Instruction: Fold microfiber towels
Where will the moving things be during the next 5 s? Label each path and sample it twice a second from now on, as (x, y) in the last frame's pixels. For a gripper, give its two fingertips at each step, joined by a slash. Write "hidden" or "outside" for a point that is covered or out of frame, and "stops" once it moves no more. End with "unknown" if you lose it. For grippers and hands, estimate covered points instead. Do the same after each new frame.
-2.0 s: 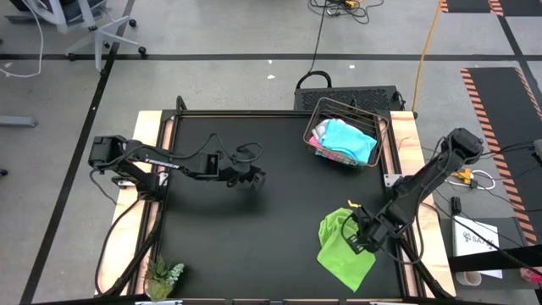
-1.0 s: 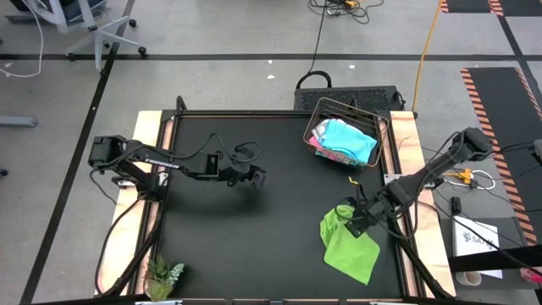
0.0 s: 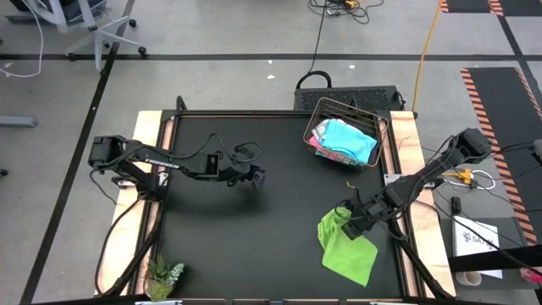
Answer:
green microfiber towel: (346, 246) (327, 238) (298, 206) (302, 200) (305, 190) (306, 183) (306, 179) stops
robot's left gripper: (260, 168)/(265, 171) (260, 168)/(265, 171) (261, 170)/(265, 174) (262, 173)/(266, 176) (275, 177)/(278, 180) (278, 186)/(280, 190) (279, 180)/(284, 187) (285, 177)/(289, 185) (289, 178)/(292, 186) (290, 177)/(293, 185) (289, 168)/(293, 176)
robot's right gripper: (349, 236)/(353, 233) (330, 233)/(330, 233) (324, 193)/(324, 193) (310, 186)/(310, 186) (321, 172)/(321, 172) (325, 167)/(325, 167) (325, 161)/(325, 161) stops

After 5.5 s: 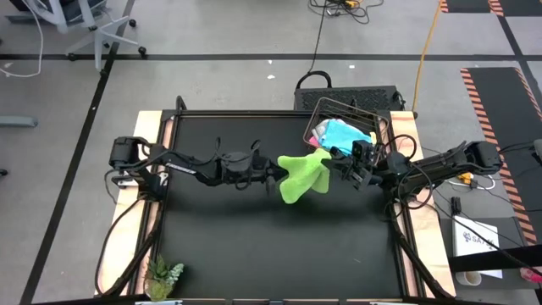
green microfiber towel: (304, 175) (287, 174) (280, 175) (280, 179) (279, 179) (274, 177) (270, 175) (270, 175) (269, 178) (268, 174) (266, 170)
robot's left gripper: (293, 169)/(293, 170) (255, 150)/(255, 150) (233, 145)/(233, 145) (244, 157)/(244, 157) (251, 159)/(251, 159) (261, 159)/(261, 159) (262, 159)/(262, 159) (262, 157)/(262, 158) (262, 154)/(262, 154) (262, 145)/(262, 146) (262, 144)/(262, 144)
robot's right gripper: (323, 160)/(323, 160) (311, 178)/(311, 178) (307, 185)/(307, 185) (307, 185)/(307, 185) (306, 184)/(306, 184) (295, 175)/(295, 175) (285, 168)/(285, 168) (280, 167)/(281, 166) (285, 167)/(286, 162) (283, 174)/(285, 167) (271, 174)/(273, 167)

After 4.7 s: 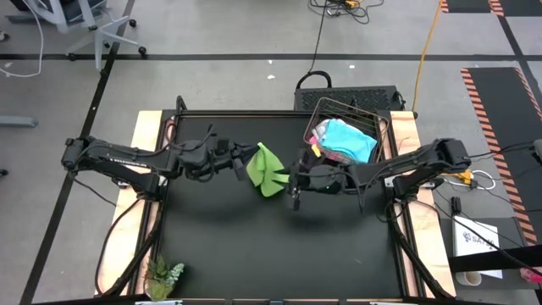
green microfiber towel: (268, 171) (267, 170) (272, 168) (276, 170) (276, 190) (274, 224) (270, 219) (275, 199) (276, 191) (278, 182) (277, 180)
robot's left gripper: (261, 145)/(261, 145) (265, 136)/(265, 136) (275, 136)/(275, 136) (281, 156)/(281, 156) (275, 208)/(275, 208) (271, 208)/(271, 208) (272, 203)/(271, 203) (281, 167)/(281, 167) (280, 156)/(279, 156) stops
robot's right gripper: (273, 179)/(275, 172) (272, 170)/(275, 163) (277, 159)/(280, 153) (282, 162)/(284, 156) (281, 165)/(283, 159) (277, 181)/(278, 175) (286, 202)/(286, 197) (284, 203)/(285, 198) (291, 206)/(291, 201) (296, 199)/(297, 195) (288, 201)/(290, 192)

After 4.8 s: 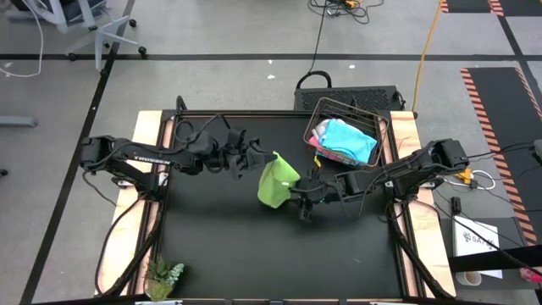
green microfiber towel: (278, 181) (276, 177) (274, 180) (274, 184) (276, 182) (277, 183) (286, 194) (290, 196) (294, 198) stops
robot's left gripper: (277, 157)/(277, 157) (277, 157)/(277, 157) (277, 157)/(277, 157) (278, 157)/(278, 157) (278, 156)/(278, 157) (278, 157)/(278, 157) (278, 174)/(278, 174) (263, 180)/(264, 182) (268, 173)/(271, 179) (281, 191)/(284, 200) (293, 192)/(296, 201)
robot's right gripper: (288, 201)/(290, 194) (288, 189)/(290, 180) (285, 188)/(287, 179) (281, 201)/(281, 193) (278, 202)/(278, 197) (279, 201)/(279, 201) (298, 209)/(298, 209) (310, 207)/(310, 207) (311, 207)/(311, 207) (307, 201)/(307, 201) (305, 201)/(305, 201)

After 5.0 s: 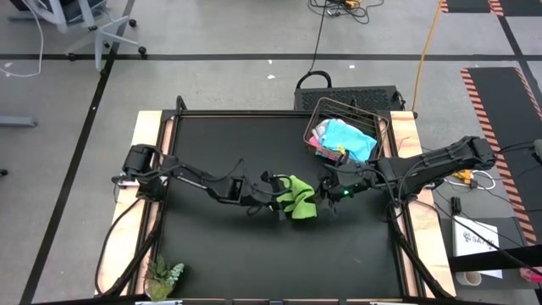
green microfiber towel: (296, 197) (292, 197) (292, 197) (293, 198) (283, 185) (268, 151) (269, 133) (260, 135) (257, 136) (255, 174) (260, 196)
robot's left gripper: (293, 192)/(296, 201) (290, 180)/(295, 190) (295, 186)/(295, 187) (292, 177)/(292, 177) (260, 148)/(260, 148) (232, 118)/(232, 118) (222, 97)/(222, 97) (211, 97)/(211, 97) (213, 106)/(213, 106) (218, 161)/(218, 161) (222, 214)/(222, 214)
robot's right gripper: (305, 201)/(305, 201) (304, 200)/(304, 200) (304, 200)/(304, 200) (306, 206)/(306, 206) (295, 198)/(295, 198) (288, 140)/(288, 140) (291, 126)/(291, 126) (285, 116)/(285, 116) (284, 124)/(284, 124) (285, 198)/(285, 198) (295, 229)/(295, 229)

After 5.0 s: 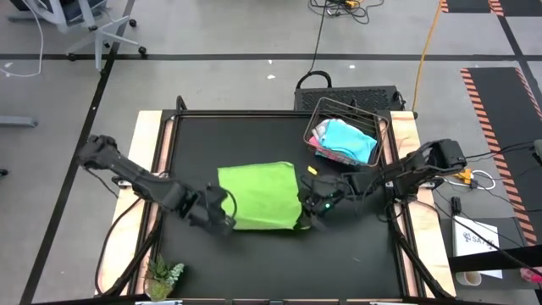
green microfiber towel: (260, 196) (259, 193) (259, 191) (258, 190) (257, 188) stops
robot's left gripper: (222, 214)/(222, 214) (217, 205)/(217, 205) (214, 180)/(214, 180) (210, 183)/(210, 183) (213, 177)/(213, 177) (209, 167)/(213, 169) (211, 164)/(216, 167) (200, 164)/(206, 167) (197, 160)/(203, 163) (198, 158)/(204, 161) (199, 154)/(206, 155)
robot's right gripper: (295, 229)/(295, 229) (287, 210)/(287, 210) (284, 176)/(284, 176) (285, 171)/(285, 171) (286, 165)/(286, 165) (291, 162)/(292, 160) (282, 163)/(282, 160) (264, 155)/(264, 153) (275, 157)/(276, 155) stops

